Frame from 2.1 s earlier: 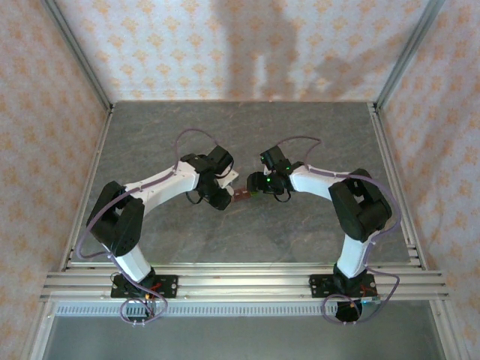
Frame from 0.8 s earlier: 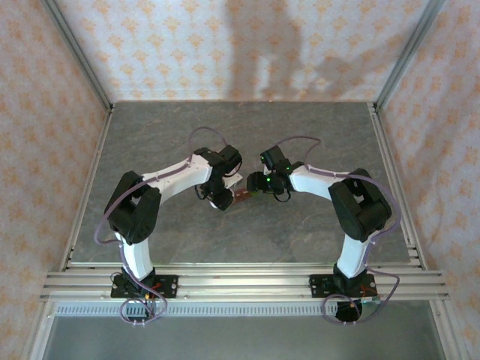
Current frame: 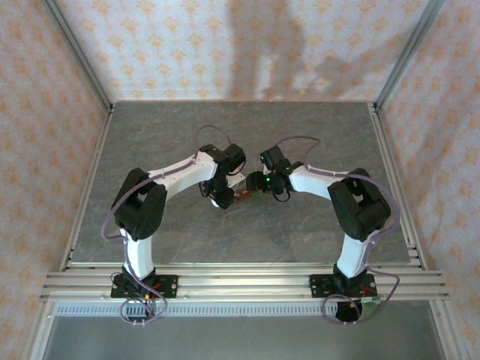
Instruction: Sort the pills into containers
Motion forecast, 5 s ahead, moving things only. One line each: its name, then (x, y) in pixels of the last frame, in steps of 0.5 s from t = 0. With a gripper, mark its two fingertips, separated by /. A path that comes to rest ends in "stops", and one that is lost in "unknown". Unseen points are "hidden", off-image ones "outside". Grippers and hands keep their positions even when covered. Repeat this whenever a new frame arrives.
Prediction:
white pill bottle: (222, 199) (222, 200) (221, 200) (221, 200) (221, 200) (221, 200) (221, 199) (222, 198) (228, 193) (232, 180) (233, 170)
robot's left gripper: (216, 199)/(224, 206) (218, 200)/(225, 207) (216, 201)/(224, 208) (216, 199)/(223, 207) (216, 199)/(223, 207) (215, 199)/(222, 207) (215, 199)/(222, 207) (214, 198)/(222, 205) (220, 195)/(228, 202) (225, 183)/(233, 189) (226, 167)/(235, 174)
robot's right gripper: (250, 186)/(265, 187) (250, 186)/(265, 187) (250, 186)/(265, 187) (250, 186)/(265, 187) (250, 186)/(265, 187) (250, 186)/(265, 187) (250, 186)/(265, 187) (250, 186)/(265, 187) (250, 186)/(265, 187) (250, 181)/(265, 184) (253, 176)/(269, 179)

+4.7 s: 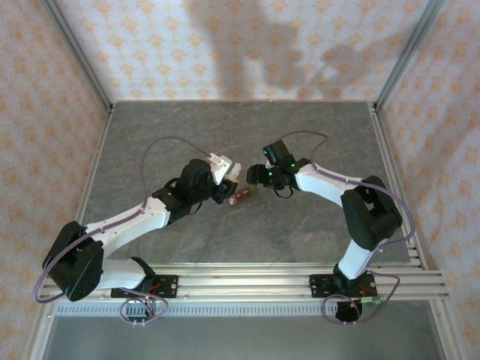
white pill bottle: (233, 175) (233, 167) (234, 161) (235, 158) (236, 156) (236, 156) (236, 157) (240, 156) (247, 155) (253, 155) (255, 159)
white bottle cap: hidden hidden hidden hidden (293, 183) (293, 183) (293, 183) (288, 174) (280, 159) (273, 144) (267, 149)
robot's left gripper: (227, 175)/(236, 181) (228, 165)/(237, 172) (233, 161)/(242, 168) (235, 156)/(244, 164) (233, 154)/(242, 162) (235, 156)/(244, 163) (233, 156)/(243, 163) (230, 156)/(239, 161) (243, 150)/(252, 156) (250, 152)/(258, 159) (254, 154)/(261, 162)
robot's right gripper: (250, 178)/(265, 181) (257, 176)/(273, 180) (278, 167)/(294, 173) (291, 162)/(309, 168) (290, 172)/(308, 177) (286, 178)/(302, 182) (290, 181)/(300, 183) (283, 161)/(291, 164) (274, 139)/(283, 142) (270, 140)/(278, 143) (263, 144)/(272, 147)

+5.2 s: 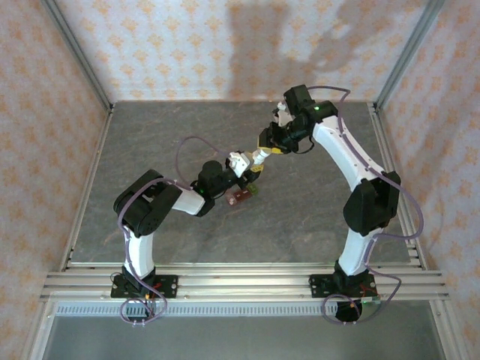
white pill bottle: (256, 161) (256, 162) (256, 163) (256, 164) (256, 164) (256, 164) (257, 162) (258, 159) (259, 152) stops
robot's left gripper: (255, 156)/(261, 164) (255, 156)/(262, 165) (255, 158)/(261, 166) (255, 159)/(262, 168) (255, 159)/(261, 168) (254, 160)/(261, 168) (256, 157)/(262, 165) (256, 155)/(263, 163) (259, 148)/(266, 155) stops
robot's right gripper: (261, 147)/(269, 150) (260, 149)/(268, 151) (260, 152)/(268, 154) (258, 154)/(266, 156) (258, 154)/(266, 156) (256, 153)/(266, 158) (255, 147)/(270, 155) (270, 126)/(287, 137) (267, 130)/(282, 135) (256, 135)/(271, 137) (258, 139)/(268, 140)

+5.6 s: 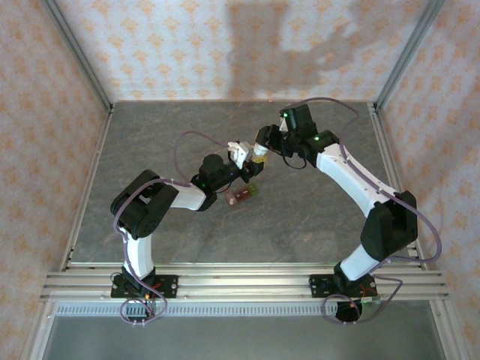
robot's right gripper: (259, 139)/(267, 143) (255, 128)/(273, 137) (273, 117)/(294, 126) (261, 135)/(278, 135) (260, 139)/(274, 138) (260, 138)/(268, 138) (258, 137)/(270, 141) (262, 121)/(284, 130) (257, 131)/(276, 133) (258, 135)/(273, 136) (258, 137)/(268, 139)

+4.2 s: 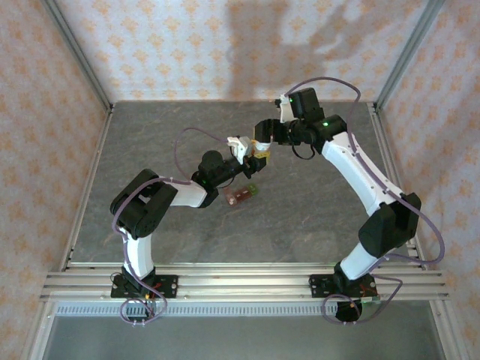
robot's right gripper: (257, 134)/(275, 135) (258, 137)/(270, 138) (258, 136)/(269, 140) (258, 123)/(279, 132) (261, 131)/(280, 131) (260, 137)/(272, 136) (261, 138)/(270, 141) (262, 129)/(281, 137) (266, 125)/(286, 128) (260, 136)/(275, 136) (262, 137)/(270, 137)

